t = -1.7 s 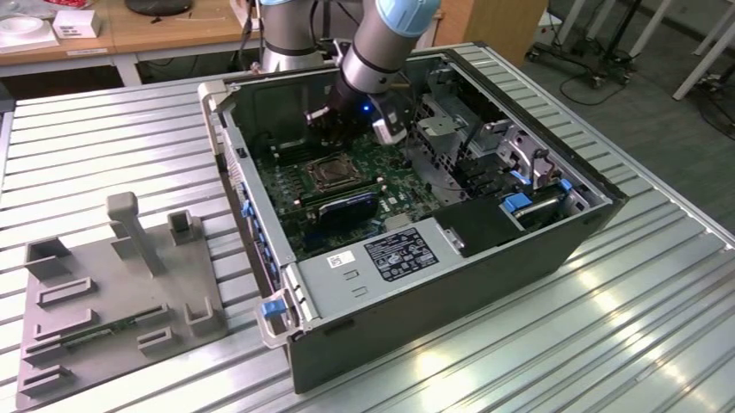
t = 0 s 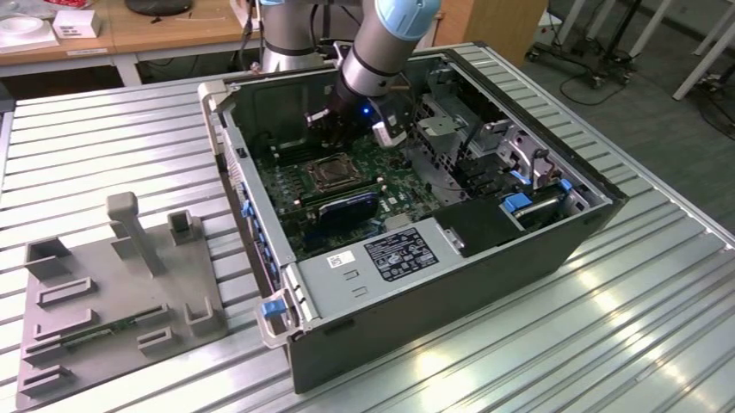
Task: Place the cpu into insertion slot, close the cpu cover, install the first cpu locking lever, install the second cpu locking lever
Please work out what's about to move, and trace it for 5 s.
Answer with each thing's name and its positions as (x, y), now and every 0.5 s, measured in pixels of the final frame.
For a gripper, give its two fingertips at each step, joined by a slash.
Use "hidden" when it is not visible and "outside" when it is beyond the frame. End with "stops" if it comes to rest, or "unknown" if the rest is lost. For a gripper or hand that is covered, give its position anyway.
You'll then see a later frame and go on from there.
gripper: (328, 155)/(328, 155) (328, 155)/(328, 155) (328, 155)/(328, 155) (328, 151)/(328, 151) (328, 150)/(328, 151) (327, 150)/(327, 150) (324, 150)/(324, 150) (322, 149)/(322, 149) (322, 145)/(322, 145) stops

